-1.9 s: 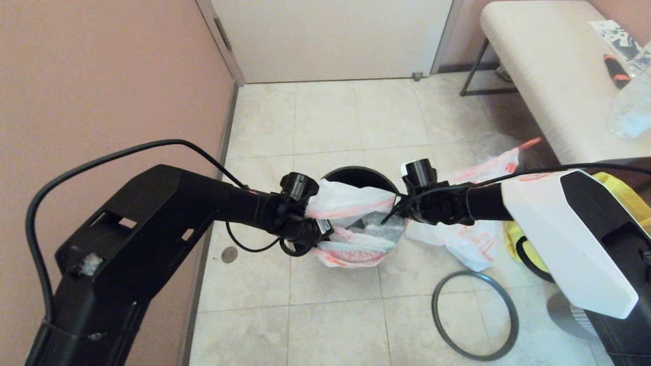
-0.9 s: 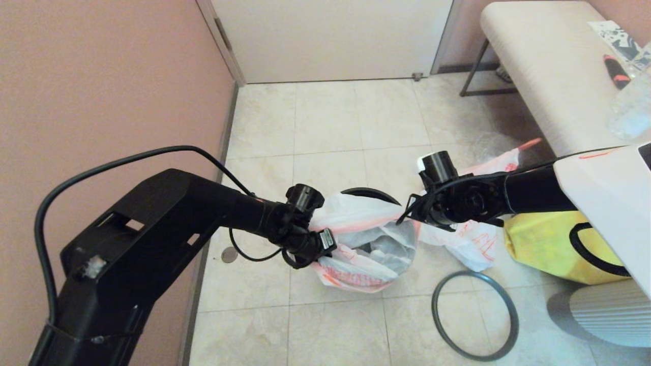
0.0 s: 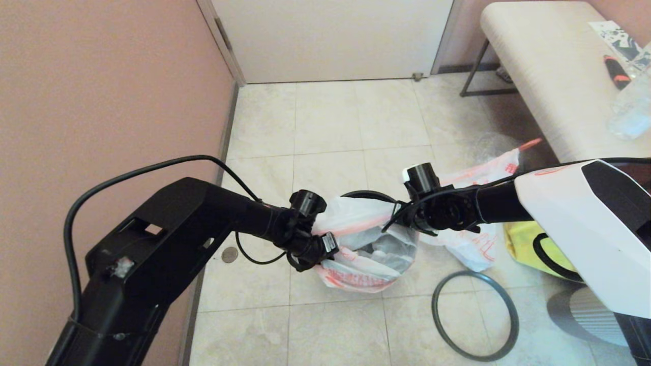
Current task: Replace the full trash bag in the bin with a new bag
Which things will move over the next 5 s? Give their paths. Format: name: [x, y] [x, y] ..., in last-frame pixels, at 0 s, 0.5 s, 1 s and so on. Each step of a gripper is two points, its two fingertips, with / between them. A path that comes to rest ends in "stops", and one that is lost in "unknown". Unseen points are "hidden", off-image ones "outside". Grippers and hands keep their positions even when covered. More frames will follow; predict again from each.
white trash bag with red drawstring: [365, 244] [367, 247] [371, 248] [375, 251] [379, 255] stops
black round trash bin: [365, 239] [366, 242] [370, 244] [374, 247] [378, 252] stops
robot's left gripper: [328, 261]/[332, 259] [329, 266]/[333, 264] [334, 267]/[338, 265] [339, 270]/[343, 269] stops
robot's right gripper: [410, 217]/[410, 217] [411, 206]/[412, 207] [403, 203]/[403, 203] [397, 196]/[397, 196] [398, 195]/[398, 195] [408, 220]/[409, 220] [403, 229]/[403, 229] [392, 228]/[411, 234] [379, 215]/[408, 229] [378, 212]/[399, 222] [387, 208]/[388, 208]

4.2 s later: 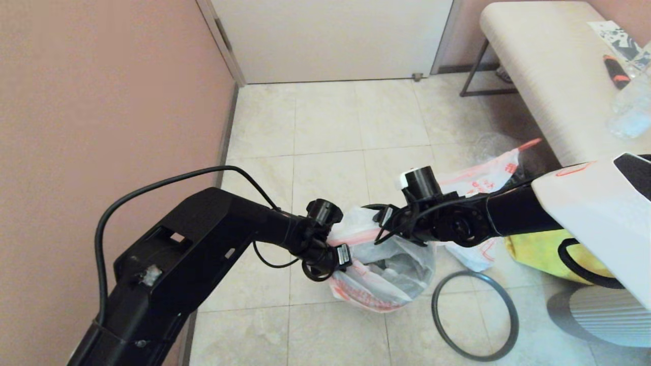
robot's right gripper: [376, 216]/[407, 231] [380, 209]/[393, 216] [388, 204]/[389, 204] [387, 194]/[388, 194] [401, 187]/[401, 187] [418, 180]/[418, 181] [417, 183]/[418, 183] [412, 191]/[412, 191] [399, 192]/[411, 194] [394, 195]/[421, 200] [400, 201]/[426, 205]

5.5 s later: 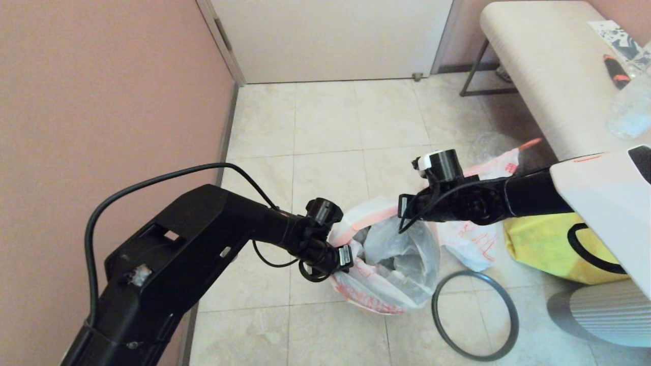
white trash bag with red drawstring: [386, 255] [386, 256] [387, 256] [387, 253] [384, 252] [383, 251] [382, 248] [380, 243] [373, 227] stops
black round trash bin: [384, 257] [385, 257] [386, 257] [386, 256] [384, 254] [381, 253] [379, 251] [378, 245] [370, 230] stops
robot's left gripper: [344, 271]/[348, 270] [344, 271]/[349, 270] [345, 271]/[350, 270] [345, 271]/[350, 270] [344, 267]/[348, 266] [341, 263]/[345, 262] [339, 260]/[344, 258] [338, 257]/[343, 255] [332, 246]/[340, 243] [323, 248]/[346, 237] [322, 244]/[351, 229]
robot's right gripper: [407, 207]/[407, 207] [389, 214]/[390, 214] [378, 200]/[379, 200] [379, 181]/[379, 181] [401, 194]/[402, 194] [421, 197]/[422, 197] [429, 200]/[430, 200] [422, 200]/[422, 200] [424, 219]/[425, 219] stops

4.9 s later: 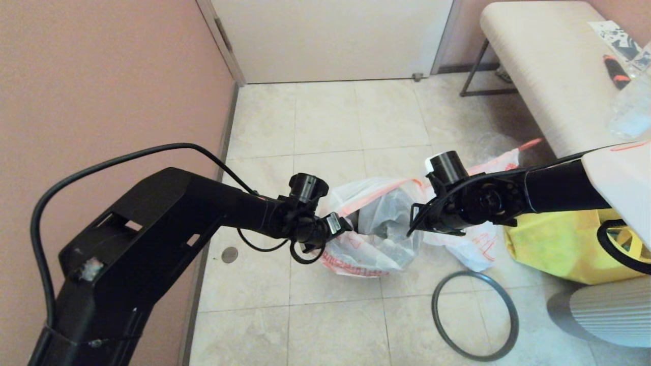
white trash bag with red drawstring: [370, 227] [369, 227] [367, 227] [366, 227] [365, 227] [364, 230] [364, 233] [363, 238] [362, 243] stops
black round trash bin: [368, 229] [368, 229] [367, 229] [367, 229] [366, 229] [365, 232] [365, 235] [364, 239] [363, 244] stops
robot's left gripper: [323, 244]/[351, 229] [321, 242]/[353, 225] [320, 232]/[356, 214] [306, 217]/[341, 196] [304, 217]/[339, 196] [304, 224]/[342, 209] [319, 232]/[352, 224] [341, 242]/[342, 242] [336, 232]/[337, 232] [326, 223]/[327, 222] [321, 220]/[321, 220]
robot's right gripper: [426, 221]/[427, 221] [424, 224]/[425, 224] [422, 221]/[430, 222] [407, 222]/[435, 229] [403, 227]/[425, 232] [415, 235]/[418, 236] [416, 235]/[419, 235] [412, 238]/[415, 238] [412, 248]/[415, 248] [416, 257]/[419, 257] [412, 252]/[415, 252]

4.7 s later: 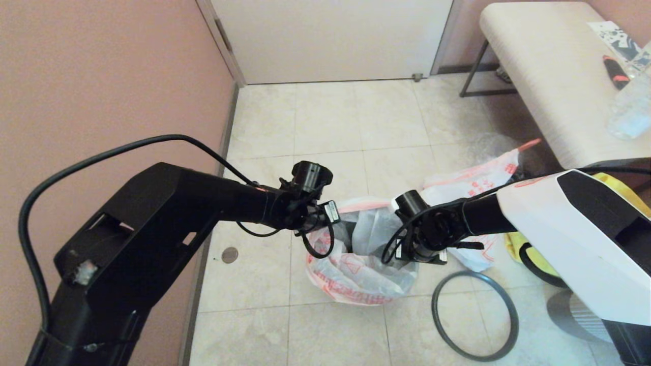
white trash bag with red drawstring: [361, 251] [363, 246] [365, 241] [366, 236] [364, 231] [356, 237] [346, 247] [342, 254] [339, 259] [340, 265] [341, 265]
black round trash bin: [362, 251] [364, 247] [365, 243] [366, 239] [364, 233] [357, 240] [347, 250] [343, 256] [340, 261] [341, 266] [341, 266]
robot's left gripper: [324, 220]/[325, 220] [320, 221]/[321, 221] [313, 235]/[313, 235] [316, 242]/[317, 242] [314, 249]/[315, 249] [305, 216]/[306, 215] [316, 220]/[317, 220] [318, 228]/[319, 228] [316, 221]/[317, 220] stops
robot's right gripper: [414, 253]/[417, 253] [412, 251]/[415, 251] [417, 239]/[420, 240] [416, 230]/[419, 230] [415, 223]/[418, 224] [410, 227]/[413, 228] [394, 238]/[397, 238] [393, 243]/[396, 243] [390, 248]/[393, 248] stops

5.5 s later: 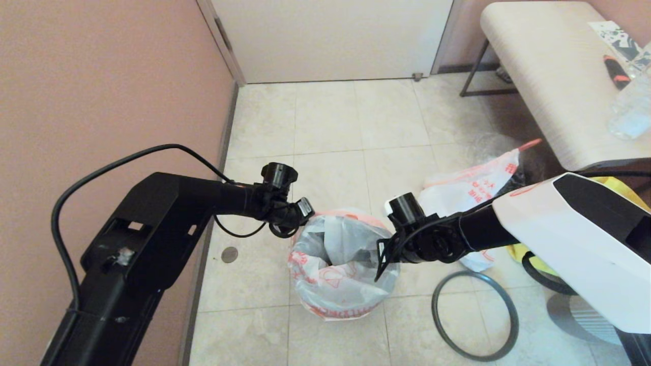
white trash bag with red drawstring: [344, 264] [341, 255] stops
black round trash bin: [344, 265] [342, 259] [343, 253] stops
robot's left gripper: [308, 222]/[309, 222] [318, 226]/[319, 226] [318, 220]/[318, 220] [320, 219]/[320, 218] [320, 217]/[321, 217] [315, 209]/[315, 209] [314, 210]/[315, 210] [314, 211]/[315, 210] [315, 211]/[316, 211] [316, 213]/[317, 212] [313, 205]/[314, 204]
robot's right gripper: [391, 248]/[394, 248] [389, 237]/[391, 237] [380, 229]/[394, 229] [377, 242]/[405, 239] [374, 224]/[406, 223] [370, 180]/[371, 180] [365, 198]/[365, 198] [364, 200]/[365, 200] [367, 203]/[368, 203] [376, 194]/[376, 194] [369, 192]/[369, 192]

